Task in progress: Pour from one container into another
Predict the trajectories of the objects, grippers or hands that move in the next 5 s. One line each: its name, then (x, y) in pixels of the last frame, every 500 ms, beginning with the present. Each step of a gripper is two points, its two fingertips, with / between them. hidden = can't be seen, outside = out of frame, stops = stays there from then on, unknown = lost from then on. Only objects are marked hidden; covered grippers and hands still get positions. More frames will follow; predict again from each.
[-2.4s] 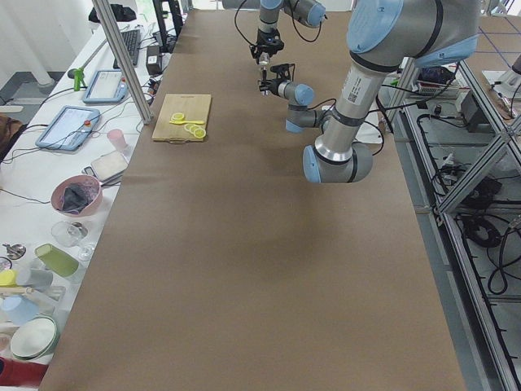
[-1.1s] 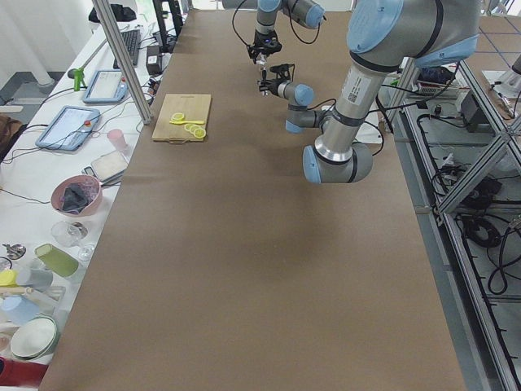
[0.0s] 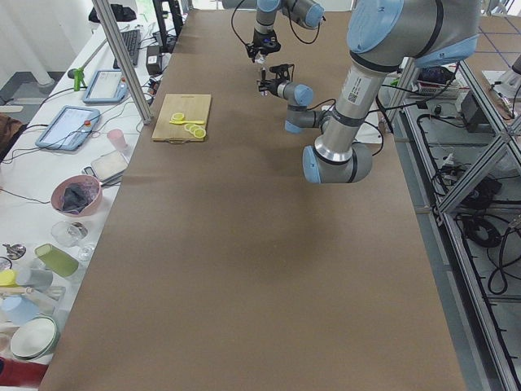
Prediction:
small clear glass: (260, 59) (258, 59) (257, 58) (256, 58) (256, 58) (257, 59) (258, 59) (259, 58) (254, 47) (250, 36) (247, 24)
steel jigger: (263, 82) (262, 82) (262, 82) (262, 82) (262, 82) (262, 82) (262, 82) (261, 82) (261, 82) (254, 81) (247, 80)
robot's right gripper: (263, 62)/(253, 64) (262, 62)/(252, 64) (261, 61)/(251, 63) (260, 61)/(251, 63) (260, 61)/(251, 63) (260, 62)/(251, 64) (261, 62)/(252, 64) (263, 62)/(253, 63) (258, 53)/(248, 54) (252, 38)/(243, 39) (251, 26)/(241, 26)

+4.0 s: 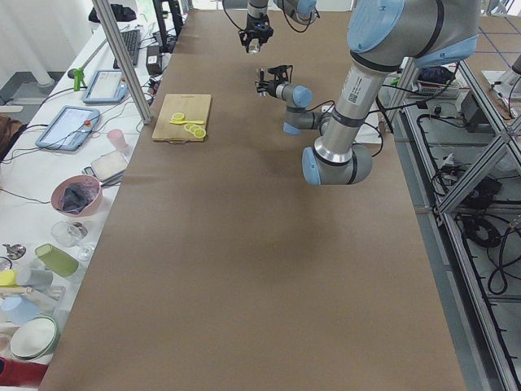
small clear glass: (254, 46) (250, 35) (246, 24) (243, 13) (238, 16) (234, 19) (233, 21) (233, 23) (232, 26) (233, 35) (234, 40)
steel jigger: (261, 82) (254, 81) (246, 80) (239, 79) (226, 85) (212, 95) (198, 114) (189, 132) (189, 142) stops
robot's left gripper: (257, 84)/(260, 83) (256, 84)/(259, 83) (249, 83)/(252, 82) (235, 80)/(238, 79) (219, 84)/(223, 84) (207, 93)/(211, 92) (187, 116)/(191, 115) (182, 136)/(185, 134) (183, 147)/(186, 144) (181, 144)/(184, 141) (181, 141)/(184, 138)
robot's right gripper: (258, 52)/(248, 54) (252, 38)/(242, 38) (251, 26)/(241, 26) (249, 19)/(239, 18) (242, 21)/(233, 20) (239, 27)/(231, 27) (239, 30)/(230, 29) (237, 30)/(229, 29) (236, 31)/(228, 31) (236, 41)/(228, 40) (235, 46)/(228, 44)

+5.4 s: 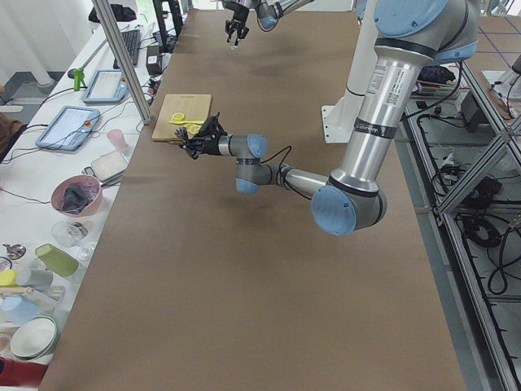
small clear glass: (234, 42) (243, 45) (251, 47) (254, 52) (256, 58) (258, 59) stops
steel jigger: (186, 142) (189, 146) (192, 150) (194, 152) (195, 153) (197, 142) (199, 136) (203, 137) (207, 141) (211, 146) (213, 152)
robot's left gripper: (181, 146)/(183, 143) (185, 152)/(187, 148) (189, 157)/(190, 153) (190, 163)/(191, 159) (192, 161)/(192, 157) (194, 149)/(194, 145) (196, 146)/(196, 141) (202, 145)/(201, 140) (206, 148)/(206, 144) (206, 152)/(205, 147) (205, 157)/(204, 152)
robot's right gripper: (236, 47)/(230, 44) (246, 47)/(239, 44) (253, 52)/(247, 49) (255, 60)/(249, 57) (257, 63)/(251, 60) (260, 64)/(253, 62) stops

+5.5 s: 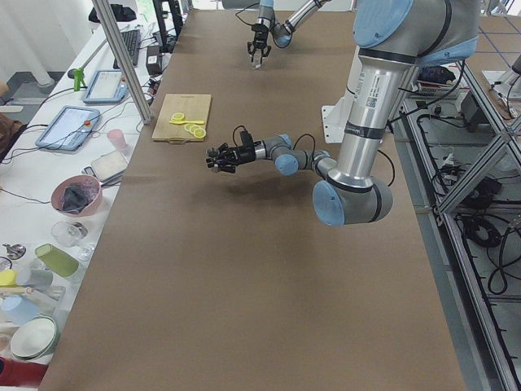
steel jigger: (213, 160) (216, 162) (219, 164) (222, 164) (224, 161) (227, 159) (228, 158) (228, 158) (229, 158) (230, 160) (231, 162)
robot's left gripper: (208, 165)/(206, 161) (213, 170)/(211, 166) (215, 172)/(214, 168) (218, 171)/(217, 168) (219, 167)/(218, 164) (222, 164)/(221, 160) stops

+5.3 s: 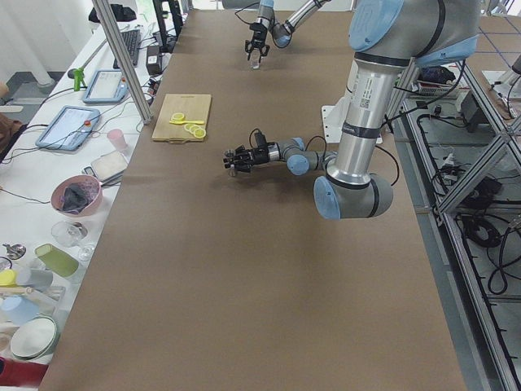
robot's left gripper: (225, 166)/(224, 161) (226, 168)/(224, 160) (230, 171)/(227, 156) (232, 169)/(229, 154) (239, 168)/(237, 153) (243, 166)/(240, 150) (250, 160)/(249, 143) (251, 151)/(250, 136) (238, 147)/(241, 135) (219, 153)/(227, 139) (209, 181)/(217, 164)
robot's right gripper: (259, 64)/(249, 62) (259, 64)/(249, 62) (257, 59)/(245, 55) (251, 43)/(238, 38) (246, 35)/(236, 30) (244, 27)/(240, 20) (249, 19)/(250, 12) (253, 14)/(256, 7) stops

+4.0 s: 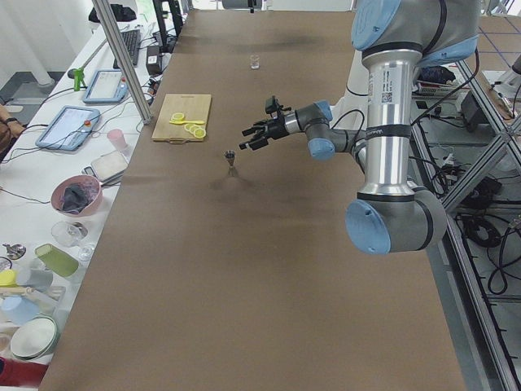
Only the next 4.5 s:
robot's left gripper: (237, 147)/(241, 135) (219, 153)/(226, 140) (209, 182)/(217, 165) (219, 224)/(223, 203) (227, 278)/(230, 252) (233, 285)/(232, 257) (240, 287)/(239, 258) stops

